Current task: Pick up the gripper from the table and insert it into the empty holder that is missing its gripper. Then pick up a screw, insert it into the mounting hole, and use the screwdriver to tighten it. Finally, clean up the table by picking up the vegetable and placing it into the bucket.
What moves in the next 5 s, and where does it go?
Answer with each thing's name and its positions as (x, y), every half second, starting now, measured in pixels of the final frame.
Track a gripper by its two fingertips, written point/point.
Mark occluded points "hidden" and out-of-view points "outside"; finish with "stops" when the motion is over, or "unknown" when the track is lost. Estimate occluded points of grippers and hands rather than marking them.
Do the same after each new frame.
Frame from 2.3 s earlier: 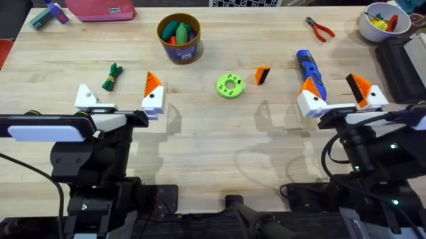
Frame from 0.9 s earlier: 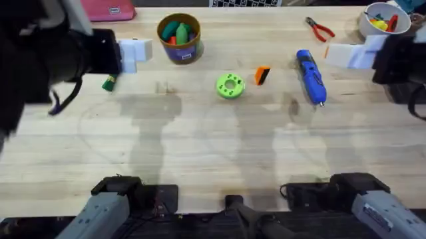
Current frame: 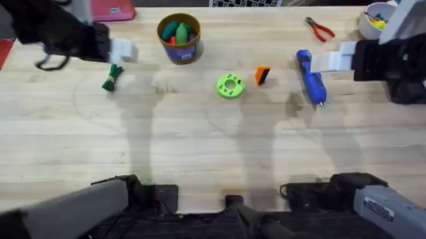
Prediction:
robot's left gripper: (89, 54)/(128, 57) (91, 69)/(121, 74) (103, 80)/(125, 83) (115, 81)/(115, 81) (115, 76)/(115, 76) (68, 30)/(85, 34) (73, 13)/(125, 23) (64, 52)/(120, 53) (82, 112)/(132, 113) (105, 96)/(148, 97) (127, 74)/(164, 80)

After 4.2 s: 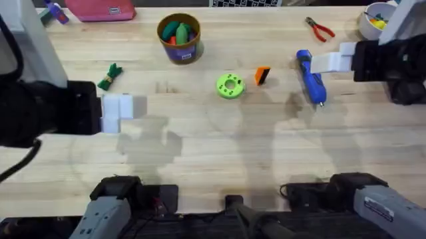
robot's left gripper: (87, 99)/(136, 100) (120, 90)/(158, 93) (124, 61)/(165, 71) (174, 77)/(204, 105) (205, 110)/(221, 146) (207, 113)/(221, 150) stops
robot's right gripper: (317, 66)/(355, 65) (317, 66)/(355, 65) (317, 66)/(355, 65) (317, 66)/(355, 65) (317, 66)/(355, 65) (317, 66)/(355, 65) (317, 66)/(355, 65) (320, 68)/(359, 63) (307, 73)/(342, 69) (276, 59)/(309, 57) (255, 67)/(283, 67)

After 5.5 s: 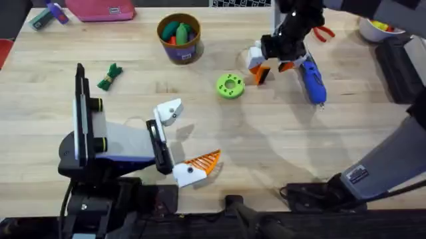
orange gripper finger with black pad: (262, 75) (263, 73) (267, 68) (266, 42) (240, 45) (227, 78) (211, 112) (200, 116) stops
robot's right gripper: (257, 71)/(279, 69) (263, 72)/(263, 72) (269, 65)/(269, 65) (273, 38)/(273, 38) (248, 47)/(248, 47) (237, 77)/(237, 77) (219, 110)/(219, 110) (210, 113)/(210, 113) (209, 114)/(209, 114) stops

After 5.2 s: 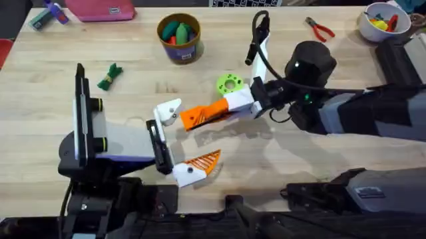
orange gripper finger with black pad: (198, 118) (195, 119) (194, 118) (192, 118) (190, 116) (188, 113) (185, 111) (181, 110) stops
robot's right gripper: (207, 115)/(207, 115) (204, 117)/(204, 117) (203, 116)/(203, 116) (201, 116)/(201, 116) (201, 114)/(201, 114) (199, 112)/(199, 112) (193, 107)/(193, 107) (187, 106)/(187, 106) (184, 106)/(184, 106) stops

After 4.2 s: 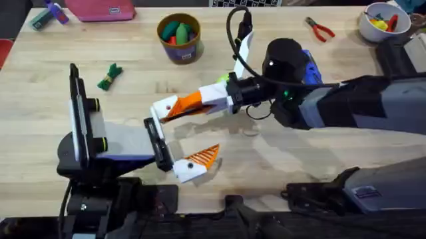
robot's right gripper: (184, 106)/(184, 106) (184, 107)/(184, 107) (185, 108)/(185, 108) (186, 108)/(186, 108) (184, 107)/(184, 107) (184, 106)/(184, 106) (183, 104)/(183, 104) (183, 105)/(183, 105) (183, 103)/(184, 105) (178, 94)/(186, 105) (209, 77)/(217, 90)

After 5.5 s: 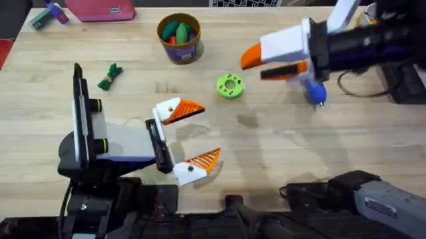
small black screw: (240, 82) (240, 82) (240, 82) (240, 82) (240, 82) (240, 82) (240, 81) (243, 66) (230, 42) hidden hidden
robot's right gripper: (245, 63)/(262, 74) (251, 68)/(277, 62) (242, 74)/(263, 69) (236, 76)/(252, 72) (235, 81)/(244, 78) (239, 80)/(239, 80) (239, 80)/(239, 80) (247, 61)/(247, 61) (234, 30)/(234, 30) (187, 73)/(187, 73) (183, 81)/(183, 81)

